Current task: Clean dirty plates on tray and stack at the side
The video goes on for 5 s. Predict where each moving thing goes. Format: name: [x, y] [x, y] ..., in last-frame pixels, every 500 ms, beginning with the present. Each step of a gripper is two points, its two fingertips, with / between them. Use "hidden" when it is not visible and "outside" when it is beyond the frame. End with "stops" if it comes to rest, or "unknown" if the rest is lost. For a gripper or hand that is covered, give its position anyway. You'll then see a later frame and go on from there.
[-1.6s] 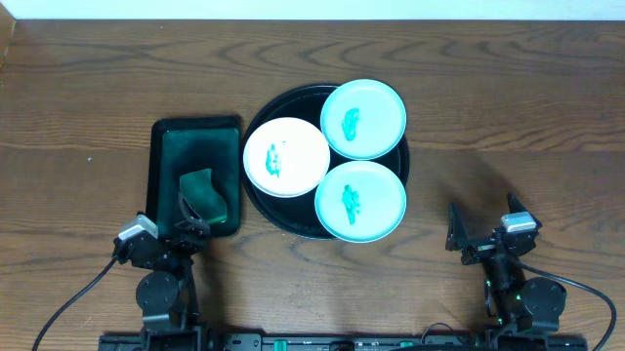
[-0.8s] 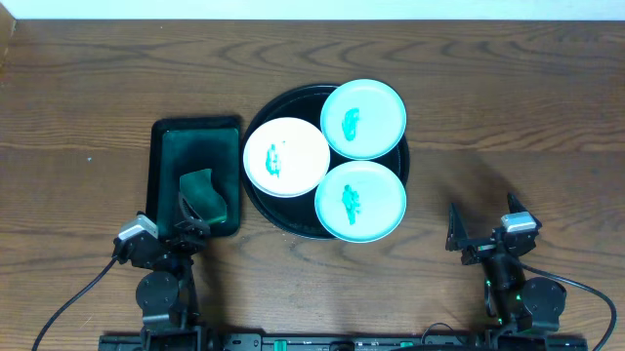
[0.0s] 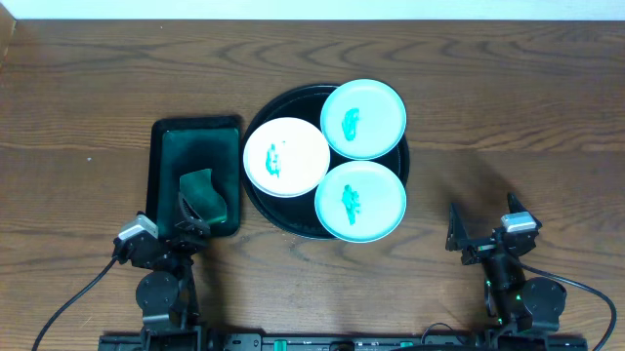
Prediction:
robot's left gripper: [143, 212]/[180, 195] [159, 205]/[196, 193] [167, 186]/[208, 177] [170, 177]/[211, 165] [173, 183]/[213, 170] [174, 181]/[214, 169] stops
robot's right gripper: [453, 203]/[506, 195] [453, 203]/[506, 195] [453, 203]/[507, 195] [453, 203]/[507, 195] [427, 218]/[473, 195] [408, 215]/[435, 183] [351, 173]/[387, 159] [329, 163]/[367, 135] [315, 164]/[350, 150] [313, 146]/[339, 146] [306, 164]/[328, 164]

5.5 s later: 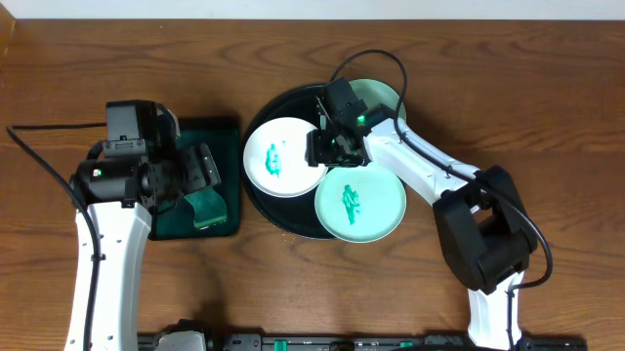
green sponge: [204, 202] [204, 202] [204, 202] [205, 201] [205, 201] [206, 200] [204, 187] [202, 172] [201, 162] [200, 153] [198, 144]
robot's left gripper: [174, 176]/[214, 164] [174, 176]/[214, 164] [174, 176]/[214, 164] [179, 174]/[203, 167] [191, 196]/[210, 190] [201, 201]/[219, 195] [209, 189]/[211, 188] [207, 178]/[209, 177] [198, 158]/[200, 157] [198, 156]/[200, 155] [193, 139]/[195, 138]
robot's right gripper: [308, 156]/[332, 157] [312, 153]/[333, 154] [320, 156]/[326, 157] [325, 157]/[325, 157] [326, 159]/[326, 159] stops

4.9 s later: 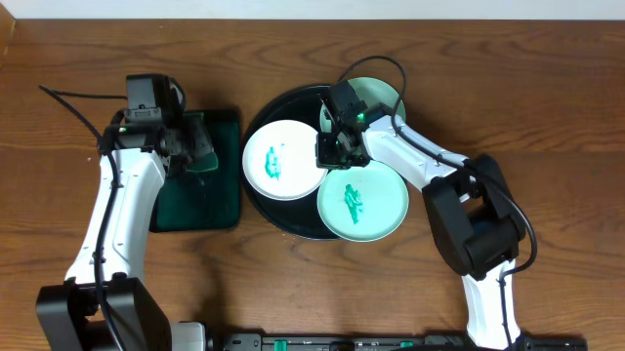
green sponge: [199, 146] [200, 145] [209, 157] [219, 169] [267, 157] [269, 161] [302, 167] [295, 164] [284, 159] [294, 162] [285, 164]
robot's left gripper: [195, 142]/[197, 141] [191, 136]/[194, 135] [190, 141]/[192, 140] [207, 179]/[209, 178] [268, 152]/[269, 151] [268, 158]/[270, 157] [307, 166]/[309, 165] [281, 157]/[282, 156] [279, 154]/[281, 154] [296, 158]/[298, 158] [289, 162]/[291, 162]

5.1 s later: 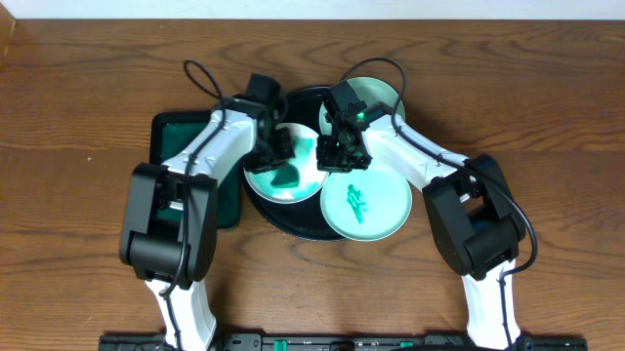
white plate: [286, 163] [287, 163] [286, 165] [286, 165] [286, 165] [284, 168] [281, 165] [298, 145] [316, 129] stops
green sponge: [283, 165] [267, 158] [245, 142] [223, 160] [203, 176] stops
robot's left gripper: [279, 164]/[280, 164] [264, 158]/[266, 157] [233, 133]/[235, 133] [190, 150]/[192, 149] [186, 175]/[214, 164] [190, 175]/[222, 160] stops
robot's right gripper: [327, 168]/[327, 168] [327, 168]/[327, 168] [327, 167]/[327, 167] [325, 166]/[325, 166] [326, 166]/[326, 166] [323, 159]/[323, 159] [319, 152]/[319, 152] [334, 123]/[334, 123] [348, 107]/[348, 107] [338, 105]/[338, 105] [332, 104]/[332, 104]

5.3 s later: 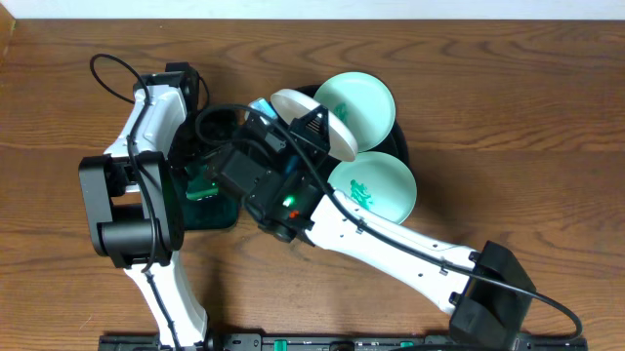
white plate: [313, 125] [314, 123] [303, 135] [309, 135] [313, 139] [327, 145] [411, 131] [495, 117] [489, 125] [486, 130] [485, 131]
robot's right gripper: [324, 110]/[324, 110] [323, 110]/[323, 110] [313, 116]/[313, 116] [321, 116]/[321, 116] [326, 122]/[326, 122] [362, 114]/[362, 114] [517, 97]/[517, 97] [541, 132]/[541, 132] [518, 147]/[532, 157] [475, 90]/[516, 95] [410, 173]/[435, 176]

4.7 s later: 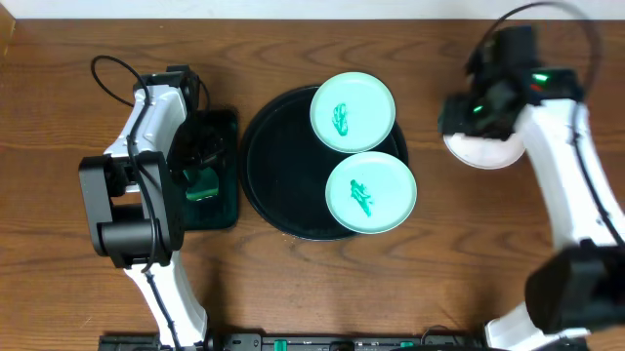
mint green plate: [371, 192] [371, 192] [366, 192] [344, 192] [328, 190] [323, 190] [324, 191] stops
green sponge: [201, 177] [201, 177] [201, 177] [201, 177] [201, 177] [200, 177] [207, 171] [216, 162] [232, 156] [271, 161] [282, 160]
robot's left gripper: [192, 183]/[224, 168] [192, 183]/[224, 168] [192, 183]/[224, 168] [191, 187]/[224, 171] [207, 179]/[209, 178] [196, 172]/[214, 166] [190, 171]/[205, 166] [197, 170]/[199, 169] [232, 148]/[234, 147] [271, 152]/[273, 152] [301, 167]/[303, 167]
robot's right gripper: [439, 125]/[469, 127] [406, 197]/[429, 201] [407, 195]/[407, 195] [377, 194]/[377, 194] [365, 181]/[365, 181] [365, 181]/[365, 181] [365, 184]/[365, 184] [367, 187]/[367, 187] [365, 184]/[365, 184] [364, 190]/[364, 190] [363, 194]/[363, 194]

